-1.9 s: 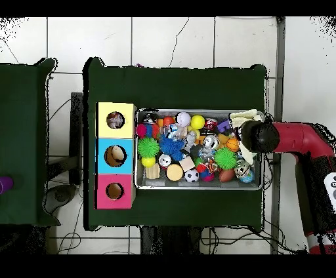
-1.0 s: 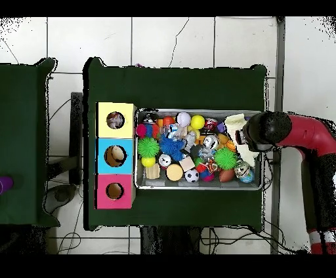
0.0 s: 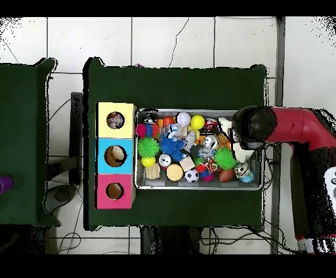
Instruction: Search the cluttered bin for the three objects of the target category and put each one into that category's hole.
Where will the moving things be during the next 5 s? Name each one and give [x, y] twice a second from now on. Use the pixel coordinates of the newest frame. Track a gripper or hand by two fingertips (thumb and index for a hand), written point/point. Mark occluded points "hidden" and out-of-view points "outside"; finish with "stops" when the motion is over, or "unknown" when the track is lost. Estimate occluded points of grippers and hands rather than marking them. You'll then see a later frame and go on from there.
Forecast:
cream cloth: [237, 139] [229, 141] [226, 143] hidden hidden hidden [205, 150] [206, 150] [209, 149] [212, 149] [213, 148]
gripper: [242, 134]/[242, 134] [233, 135]/[233, 135] [238, 138]/[238, 138] [240, 140]/[240, 140] [221, 140]/[221, 140] [216, 143]/[216, 143] [221, 149]/[225, 147] [219, 152]/[229, 146] [216, 147]/[227, 142] [229, 145]/[240, 142] [229, 146]/[239, 143]

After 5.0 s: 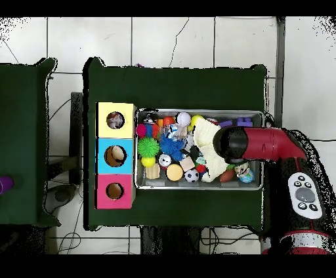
small purple ball: [139, 67] [139, 66] [142, 59] hidden hidden hidden hidden hidden hidden hidden hidden
human hand: outside [130, 42]/[136, 45] [139, 59]/[144, 58] outside outside outside outside outside outside outside outside
gripper: [229, 146]/[240, 144] [223, 131]/[233, 128] [219, 126]/[229, 123] [223, 125]/[233, 123] [233, 122]/[244, 120] [238, 121]/[248, 118] [241, 126]/[251, 123] [239, 132]/[249, 130] [239, 135]/[249, 133] [241, 135]/[248, 134] [245, 134]/[245, 134]

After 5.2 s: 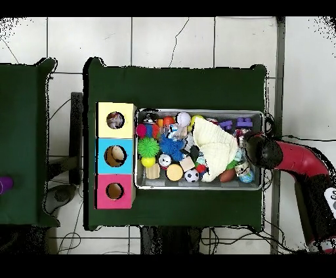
crumpled printed paper: [243, 138] [231, 132] [220, 129] hidden hidden [214, 124] [200, 126] [185, 128] [172, 129] [160, 130] [149, 128]
gripper: [245, 134]/[245, 134] [232, 127]/[232, 127] [223, 121]/[223, 121] [230, 118]/[230, 118] [233, 115]/[233, 115] [216, 117]/[216, 117] [197, 118]/[197, 118] [185, 120]/[185, 120] [171, 125]/[171, 125] [159, 126]/[159, 126] [149, 123]/[149, 123]

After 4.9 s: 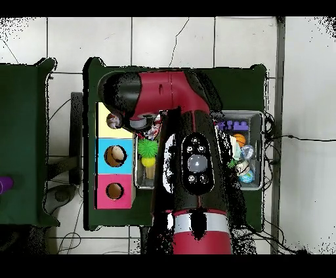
crumpled printed paper: [151, 128] [142, 129] [134, 129] hidden hidden hidden hidden [110, 116] [109, 116] [110, 119] [111, 125]
gripper: [150, 122]/[150, 122] [143, 127]/[143, 127] [137, 130]/[137, 130] [133, 128]/[133, 128] [126, 119]/[126, 119] [121, 117]/[121, 117] [118, 117]/[118, 117] [114, 114]/[114, 114] [111, 109]/[111, 109] [114, 115]/[114, 115] [118, 121]/[118, 121]

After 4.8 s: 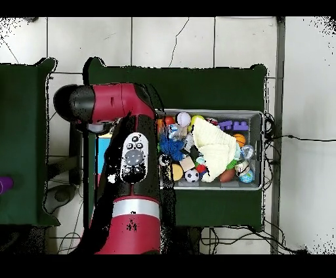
gripper: [117, 121]/[117, 121] [118, 120]/[118, 120] [120, 118]/[120, 118] [117, 117]/[122, 117] [114, 117]/[124, 118] [117, 117]/[122, 118] [121, 118]/[121, 118] [122, 118]/[122, 118] [123, 120]/[123, 120] stops

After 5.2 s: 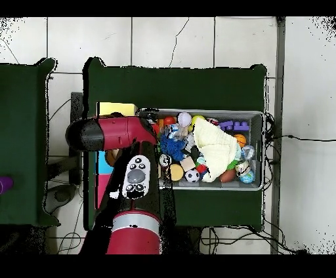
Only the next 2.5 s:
gripper: [116, 119]/[124, 120] [114, 120]/[123, 121] [124, 126]/[135, 126] [135, 125]/[145, 126] [150, 123]/[161, 124] [178, 127]/[178, 127]

